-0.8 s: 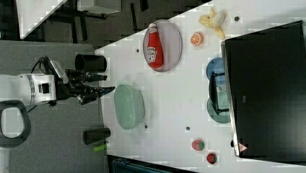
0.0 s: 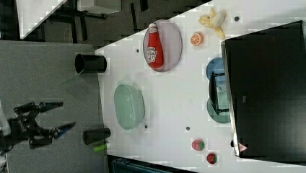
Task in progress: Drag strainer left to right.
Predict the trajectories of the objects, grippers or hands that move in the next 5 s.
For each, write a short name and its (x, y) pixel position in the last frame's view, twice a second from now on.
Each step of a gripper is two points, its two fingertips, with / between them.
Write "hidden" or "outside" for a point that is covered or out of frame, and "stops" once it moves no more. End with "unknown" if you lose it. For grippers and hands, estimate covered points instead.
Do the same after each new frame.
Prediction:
green oval strainer: (129, 107) (129, 107) (129, 107) (129, 107) (129, 106) (130, 106) (135, 105) (145, 104) (157, 103) (169, 102) (176, 100)
robot gripper: (63, 104)/(76, 123) (81, 103)/(90, 121) (100, 102)/(105, 119) (119, 101)/(122, 118) (133, 98)/(135, 116) (133, 95)/(136, 113) (139, 94)/(141, 114) (151, 94)/(153, 115) (165, 93)/(166, 114) (179, 91)/(180, 114) (185, 87)/(185, 111)

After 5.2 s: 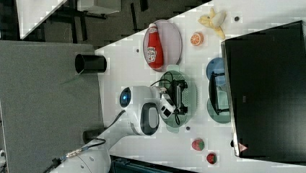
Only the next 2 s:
robot gripper: (187, 86)/(187, 110) (193, 86)/(193, 109) (158, 88)/(161, 110) (116, 90)/(125, 113) (95, 91)/(106, 114)

